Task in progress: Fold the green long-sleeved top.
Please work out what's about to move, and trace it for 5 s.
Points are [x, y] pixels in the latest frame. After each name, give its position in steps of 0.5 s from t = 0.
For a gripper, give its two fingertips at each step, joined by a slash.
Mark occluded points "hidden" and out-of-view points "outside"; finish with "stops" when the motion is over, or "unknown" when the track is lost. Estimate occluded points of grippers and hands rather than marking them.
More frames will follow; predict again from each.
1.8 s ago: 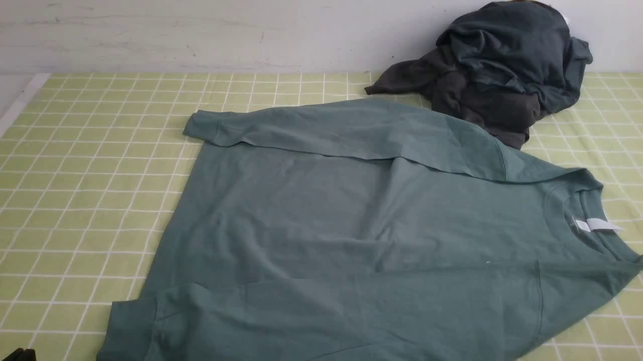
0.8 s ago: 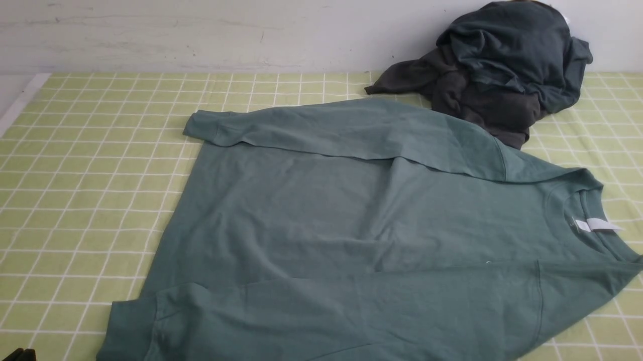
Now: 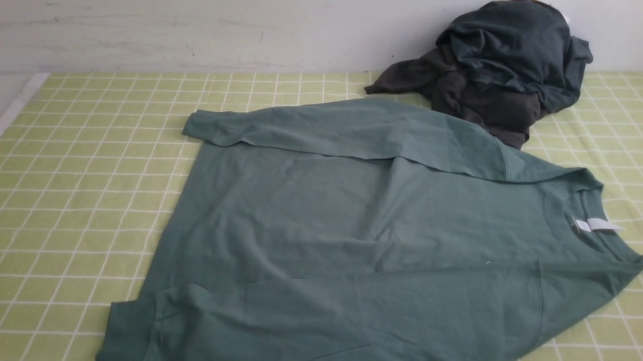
robot's left gripper: outside outside [95, 291]/[122, 291] [127, 311]/[134, 311] [115, 193]/[119, 193] [159, 168]/[166, 169] [161, 146]/[172, 147] [172, 154]/[183, 154] [178, 167]/[188, 167] [180, 164]/[193, 164] [184, 123]/[214, 124]
robot's right gripper: outside outside [591, 259]/[591, 259] [541, 273]/[541, 273] [540, 279]/[540, 279] [539, 274]/[539, 274] [483, 245]/[492, 243] [499, 269]/[522, 266] [523, 268]/[524, 268] [556, 285]/[558, 285] [545, 257]/[559, 254]

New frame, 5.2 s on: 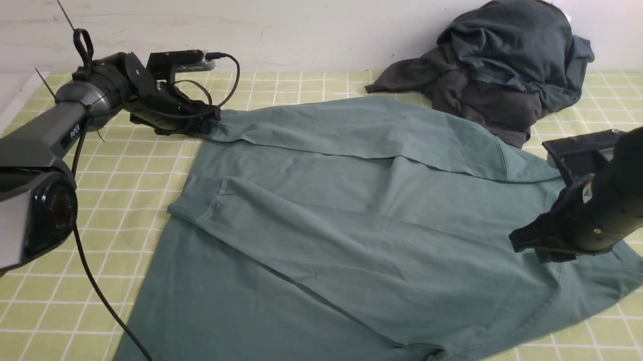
green long-sleeved top: [366, 244] [365, 242] [366, 251] [366, 251] [366, 251] [366, 250] [366, 249] [365, 248] [367, 220] [368, 178] [377, 172]
robot's left gripper: [196, 129]/[213, 129] [193, 102]/[194, 102] [152, 235]/[158, 237] [133, 343]/outside outside [165, 335]/[165, 336] [154, 339]/[154, 339] [151, 344]/[152, 345] [147, 306]/[147, 306] [187, 94]/[188, 95] [196, 94]/[219, 100]
robot's right gripper: [542, 256]/[556, 253] [566, 214]/[581, 211] [568, 205]/[584, 203] [513, 225]/[526, 221] [503, 228]/[515, 224] [479, 227]/[487, 220] [531, 297]/[529, 285] [549, 332]/[538, 307] [553, 275]/[553, 274] [514, 126]/[514, 126] [501, 128]/[517, 117]

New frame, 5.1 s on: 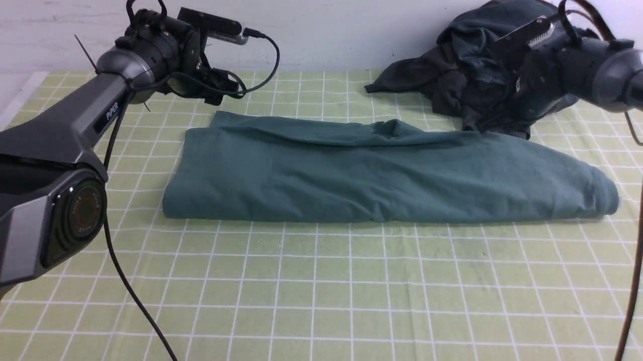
green long-sleeved top: [380, 173] [379, 170] [379, 167] [379, 167] [385, 164] [398, 155] [330, 167] [323, 167] stops
robot's left gripper: [188, 87]/[218, 94] [224, 122]/[224, 122] [194, 90]/[194, 90] [129, 230]/[129, 230] [88, 303]/[88, 303] [101, 301]/[101, 301] [112, 301]/[112, 301] [115, 293]/[115, 293] [115, 291]/[115, 291] [102, 249]/[102, 249] [15, 267]/[15, 267]
robot's right gripper: [499, 127]/[516, 118] [398, 133]/[398, 132] [479, 65]/[496, 64] [565, 186]/[602, 186] [584, 167]/[589, 167] [520, 57]/[522, 58] [256, 102]/[260, 103] [218, 96]/[239, 99] [244, 103]/[268, 96] [240, 163]/[240, 162] [292, 127]/[292, 127]

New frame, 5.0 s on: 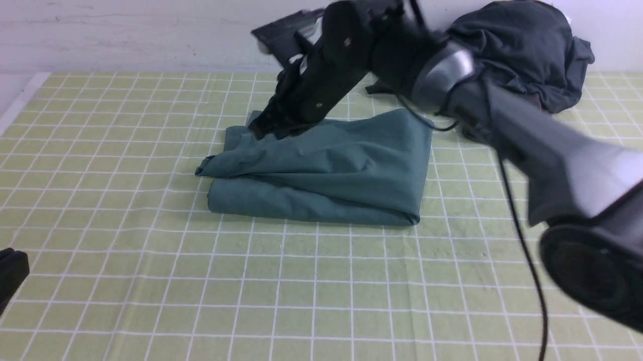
robot's left gripper: [15, 261]/[15, 261] [8, 255]/[8, 255] [13, 254]/[13, 254] [22, 265]/[22, 265] [24, 269]/[24, 269] [24, 269]/[24, 269] [24, 269]/[24, 269] [24, 269]/[24, 269] [26, 279]/[26, 279] outside outside
robot's right gripper: [277, 132]/[277, 132] [401, 221]/[401, 221] [465, 166]/[465, 165] [538, 72]/[539, 72] outside [632, 295]/[632, 294] outside outside stops

